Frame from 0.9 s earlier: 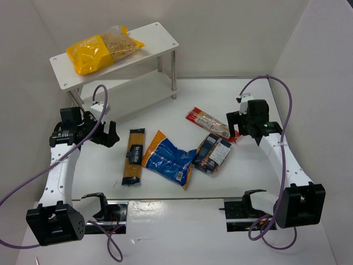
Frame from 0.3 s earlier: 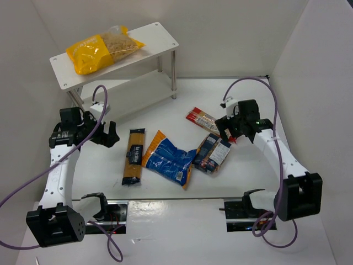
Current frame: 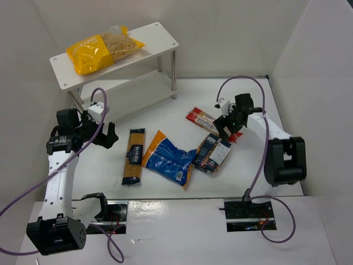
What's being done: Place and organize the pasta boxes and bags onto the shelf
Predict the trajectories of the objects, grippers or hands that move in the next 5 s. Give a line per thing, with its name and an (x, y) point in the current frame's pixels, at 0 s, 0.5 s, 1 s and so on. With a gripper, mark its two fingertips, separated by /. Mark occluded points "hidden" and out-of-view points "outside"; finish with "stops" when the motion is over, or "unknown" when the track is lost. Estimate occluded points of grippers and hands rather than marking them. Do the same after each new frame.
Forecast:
red spaghetti packet: (214, 125) (214, 125) (214, 125) (213, 120) (210, 116) (198, 107) (185, 99) (185, 95) (200, 79) (195, 53) (177, 35)
robot's left gripper: (101, 129)/(118, 137) (102, 129)/(118, 138) (102, 129)/(118, 138) (102, 129)/(118, 138) (102, 130)/(118, 138) (100, 129)/(117, 138) (83, 128)/(104, 134) (68, 131)/(91, 133) stops
robot's right gripper: (221, 136)/(233, 125) (215, 133)/(223, 122) (213, 132)/(222, 122) (215, 130)/(223, 122) (212, 125)/(215, 122) (206, 104)/(209, 101) (185, 100)/(188, 97) (181, 102)/(184, 99) (202, 85)/(208, 83) (199, 61)/(205, 58) (181, 41)/(186, 38)

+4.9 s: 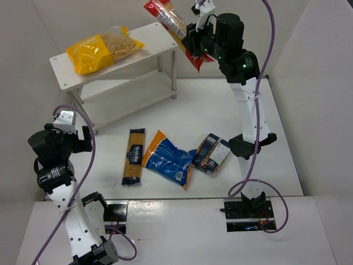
red spaghetti packet: (179, 33) (171, 45) (168, 38) (158, 37) (153, 31) (147, 30) (146, 29) (150, 42) (152, 43) stops
robot's right gripper: (182, 39)/(187, 36) (174, 51)/(179, 48) (170, 46)/(174, 43) (162, 44)/(166, 40) (159, 39)/(163, 35) (151, 38)/(155, 34) (150, 36)/(155, 32) (144, 31)/(160, 17) (151, 29)/(170, 14) (184, 11)/outside (210, 61)/(235, 50)

